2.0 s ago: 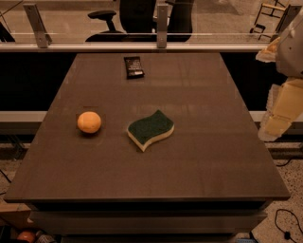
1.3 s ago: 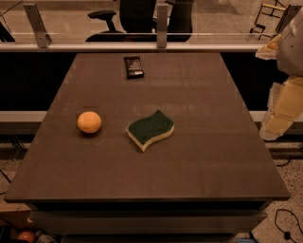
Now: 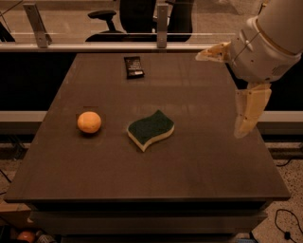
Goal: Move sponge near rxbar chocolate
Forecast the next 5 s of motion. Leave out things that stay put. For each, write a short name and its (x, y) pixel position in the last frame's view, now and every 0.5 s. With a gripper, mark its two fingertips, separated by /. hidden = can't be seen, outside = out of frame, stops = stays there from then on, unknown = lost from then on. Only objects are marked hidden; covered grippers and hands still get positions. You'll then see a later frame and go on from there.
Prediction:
robot gripper: (196, 58)/(238, 136) (176, 65)/(225, 140) (177, 67)/(224, 140) (177, 70)/(222, 141) (171, 74)/(215, 141) (164, 78)/(207, 142) (151, 84)/(196, 142) (138, 92)/(185, 144) (128, 100)/(177, 147) (127, 106)/(175, 151) (131, 113)/(172, 152)

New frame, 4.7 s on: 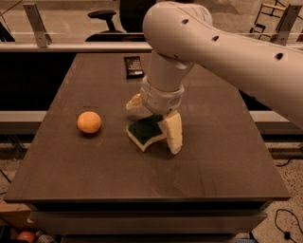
green and yellow sponge: (151, 130) (151, 130) (152, 130) (154, 131) (154, 131) (156, 124) (160, 116) (168, 107) (178, 94) (181, 86) (181, 84)
robot gripper: (127, 107)/(175, 152) (133, 117)/(171, 152) (137, 121)/(166, 149) (140, 124)/(161, 144) (141, 125)/(160, 143) (143, 118)/(161, 136) (148, 109)/(166, 127) (157, 100)/(174, 118) (168, 88)/(183, 106) (171, 80)/(186, 98) (171, 77)/(186, 96)

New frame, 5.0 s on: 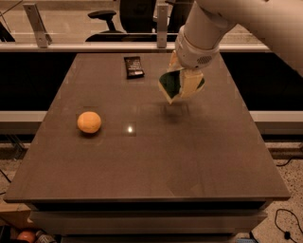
green and yellow sponge: (181, 84) (179, 78) (176, 73) (172, 68) (168, 68) (166, 69) (165, 69) (165, 69) (166, 70) (166, 73) (166, 75)
robot gripper: (171, 77)/(186, 96) (169, 72)/(183, 90) (166, 67)/(180, 84) (163, 62)/(176, 78) (159, 62)/(173, 78) (157, 64)/(170, 79) (157, 64)/(169, 78) (157, 64)/(169, 78) (158, 65)/(170, 79) (158, 68)/(170, 82) (158, 69)/(169, 83)

